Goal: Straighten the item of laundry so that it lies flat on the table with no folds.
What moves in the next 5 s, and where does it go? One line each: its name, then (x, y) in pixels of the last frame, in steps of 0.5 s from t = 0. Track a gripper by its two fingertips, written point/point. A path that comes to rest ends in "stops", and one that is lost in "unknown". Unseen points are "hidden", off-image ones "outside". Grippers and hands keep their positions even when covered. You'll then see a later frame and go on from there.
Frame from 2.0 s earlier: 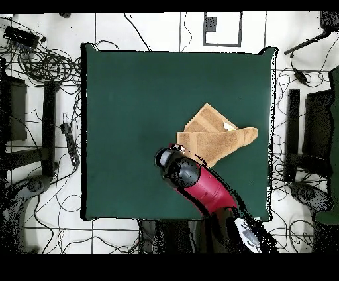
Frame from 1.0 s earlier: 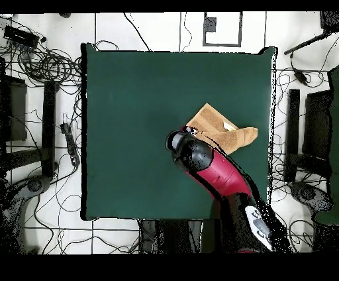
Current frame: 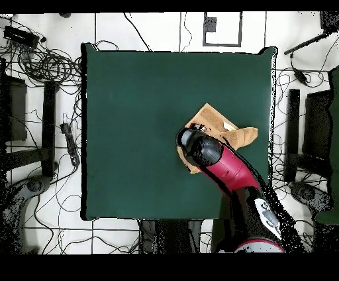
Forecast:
gripper: (195, 131)/(191, 141) (199, 124)/(194, 134) (201, 118)/(196, 127) (190, 118)/(186, 128) (185, 124)/(181, 134) (193, 130)/(189, 139) (186, 136)/(182, 145) (183, 137)/(180, 147) (185, 137)/(181, 147) (188, 136)/(184, 146) (191, 136)/(187, 146)

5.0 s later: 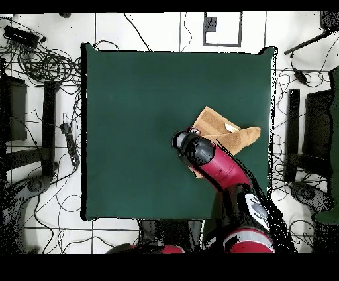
gripper: (191, 136)/(187, 146) (190, 137)/(186, 147) (189, 131)/(186, 141) (193, 127)/(189, 137) (198, 126)/(194, 137) (197, 126)/(193, 136) (198, 124)/(194, 135) (197, 123)/(193, 134) (197, 123)/(193, 134) (201, 122)/(197, 133) (210, 123)/(206, 133)

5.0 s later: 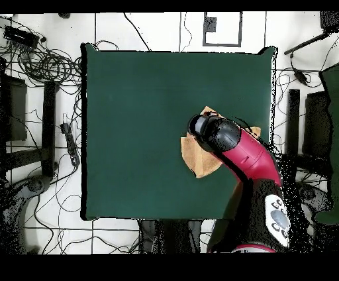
gripper: (210, 123)/(205, 133) (202, 118)/(198, 129) (196, 119)/(192, 129) (202, 119)/(197, 129) (189, 120)/(185, 129) (182, 120)/(178, 130) (196, 121)/(191, 130) (202, 121)/(197, 130) (201, 118)/(196, 127) (213, 116)/(209, 125) (239, 106)/(238, 117)

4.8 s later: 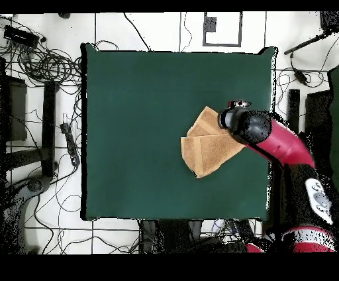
gripper: (236, 108)/(235, 119) (245, 92)/(246, 103) (229, 80)/(231, 92) (221, 73)/(223, 84) (220, 68)/(222, 79) (203, 69)/(205, 79) (199, 66)/(201, 78) (234, 60)/(235, 72) (228, 63)/(229, 76) (204, 69)/(205, 82) (205, 74)/(206, 86)

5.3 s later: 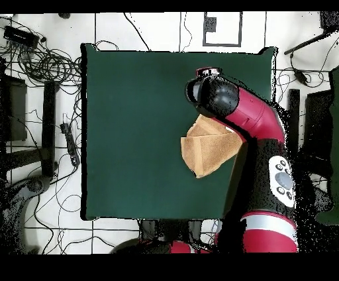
gripper: (208, 74)/(209, 86) (211, 75)/(212, 88) (213, 74)/(213, 85) (209, 82)/(209, 93) (204, 93)/(203, 103) (203, 96)/(203, 107) (211, 91)/(210, 102) (217, 91)/(215, 102) (214, 99)/(212, 110) (213, 100)/(212, 111) (206, 104)/(205, 114)

